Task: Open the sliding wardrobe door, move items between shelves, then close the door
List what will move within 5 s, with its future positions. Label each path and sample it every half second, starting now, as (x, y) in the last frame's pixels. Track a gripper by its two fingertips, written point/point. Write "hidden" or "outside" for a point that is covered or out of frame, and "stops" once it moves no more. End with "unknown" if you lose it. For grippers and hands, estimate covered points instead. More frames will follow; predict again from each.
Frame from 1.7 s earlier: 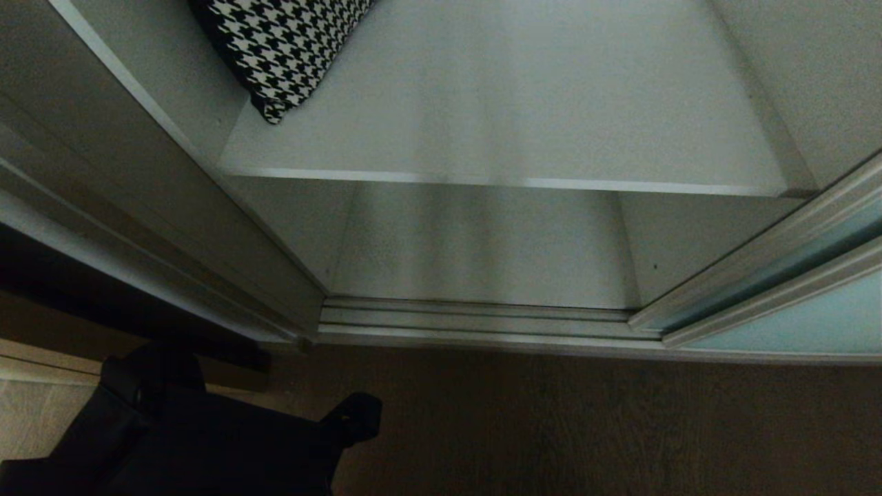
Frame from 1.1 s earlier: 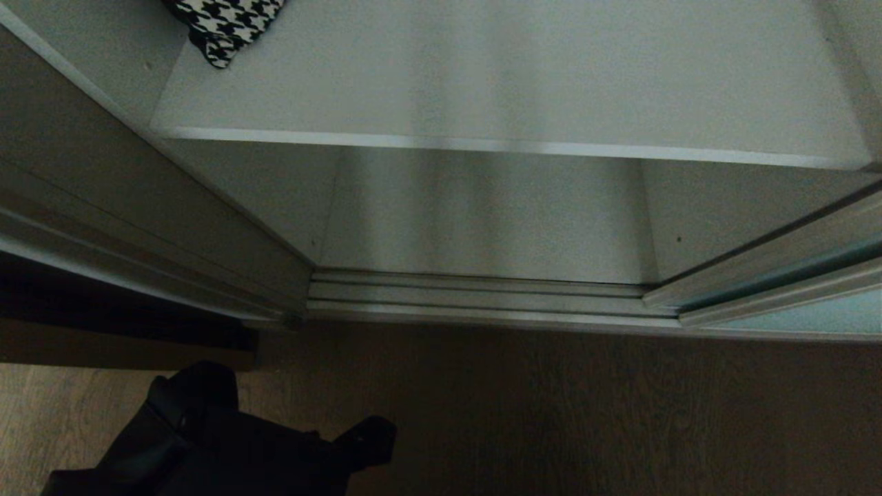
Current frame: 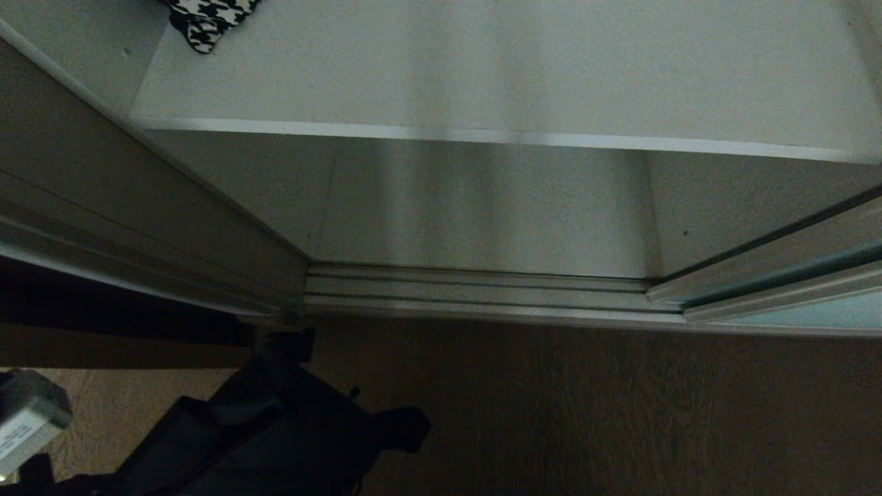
black bag: (255, 449) (329, 451) (396, 446) (422, 399) (447, 348) (447, 308) (451, 286) (452, 307) (441, 314) (437, 299) (430, 281)
frosted glass sliding door: (812, 303) (812, 303) (812, 303) (812, 303) (812, 303) (812, 303) (811, 291) (810, 282) stops
robot's left gripper: outside outside (359, 457)/(362, 458) (431, 401)/(435, 399) (460, 312)/(463, 308) (439, 258)/(441, 254) (439, 227)/(440, 223) (435, 276)/(436, 272) (440, 281)/(442, 277) (436, 215)/(436, 212) (409, 197)/(409, 193)

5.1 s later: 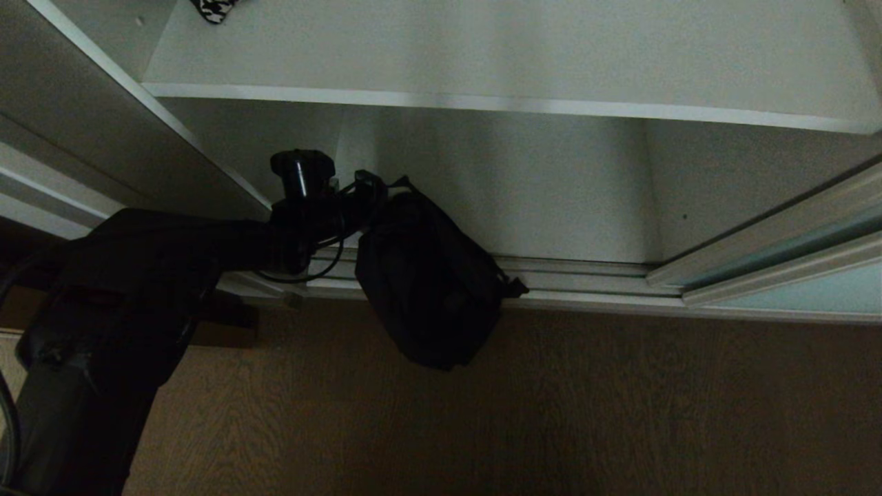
black bag: (429, 278) (416, 242) (410, 215) (413, 212) (417, 216) (418, 218) (420, 218) (417, 219) (411, 218) stops
robot's left gripper: (406, 195)/(406, 192) (385, 157)/(384, 154) (388, 130)/(388, 127) (391, 136)/(391, 133) (400, 168)/(400, 166) (395, 175)/(397, 162) (398, 172)/(402, 146) (398, 201)/(411, 177) (367, 206)/(399, 206) (366, 179)/(406, 189) (371, 184)/(412, 191)

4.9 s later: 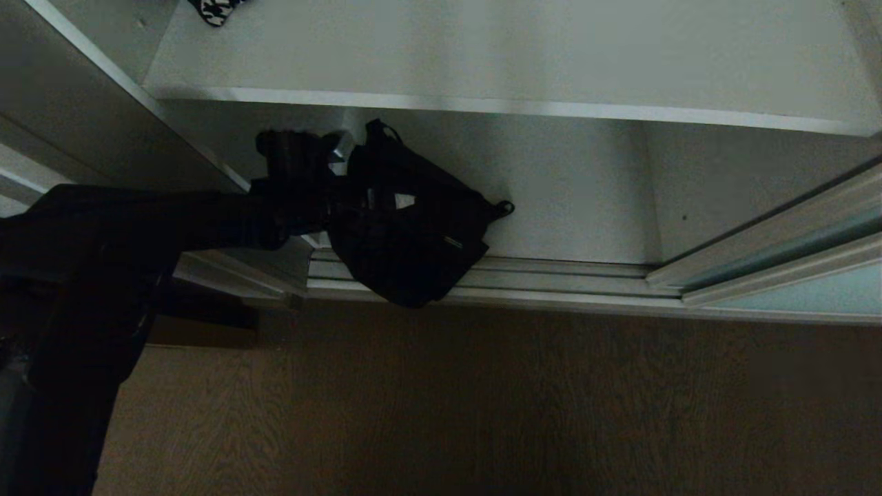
black bag: (408, 218) (405, 216) (403, 214) (401, 212) (401, 212) (401, 212) (401, 202) (401, 186) (403, 172) stops
robot's left gripper: (372, 195)/(413, 198) (351, 154)/(398, 171) (346, 159)/(393, 182) (356, 225)/(403, 227) (379, 314)/(424, 310) (391, 332)/(406, 331) (405, 325)/(406, 325) (406, 256)/(407, 256) (403, 223)/(404, 223) (400, 279)/(401, 279) (368, 303)/(369, 303)

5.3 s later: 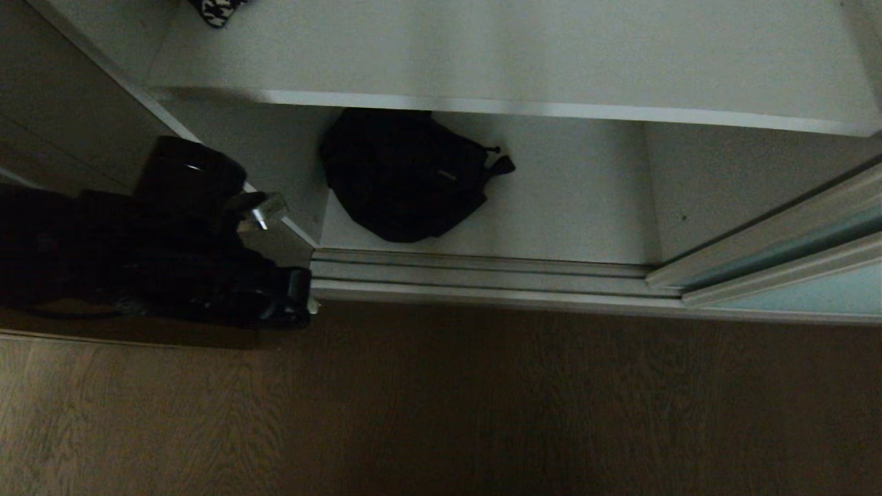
black bag: (405, 171) (405, 171) (405, 174) (405, 174) (406, 175) (409, 192) (412, 219) (416, 244) (418, 256) stops
frosted glass sliding door: (810, 281) (810, 281) (810, 281) (810, 281) (809, 283) (807, 287) (805, 293) stops
robot's left gripper: (310, 305)/(311, 305) (82, 350)/(84, 350) outside outside stops

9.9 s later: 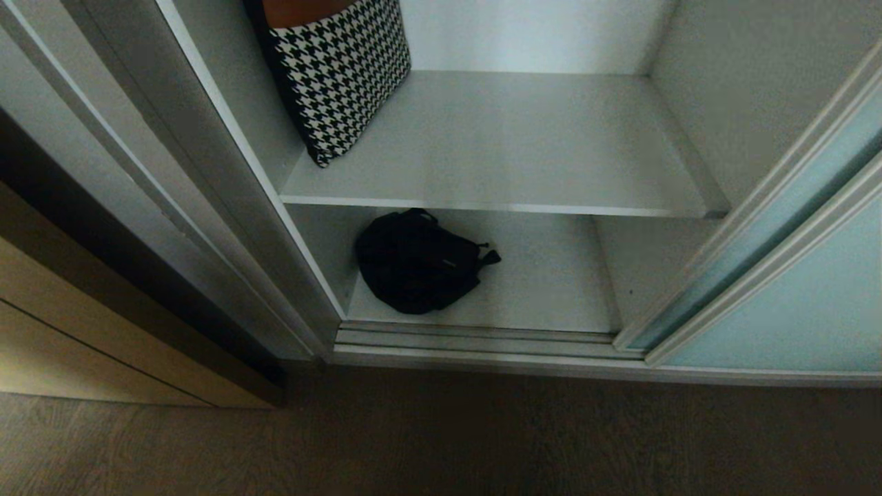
frosted glass sliding door: (799, 296) (799, 296) (799, 296) (799, 296) (799, 296) (799, 296) (799, 296) (799, 296) (798, 293) (790, 277) (774, 241)

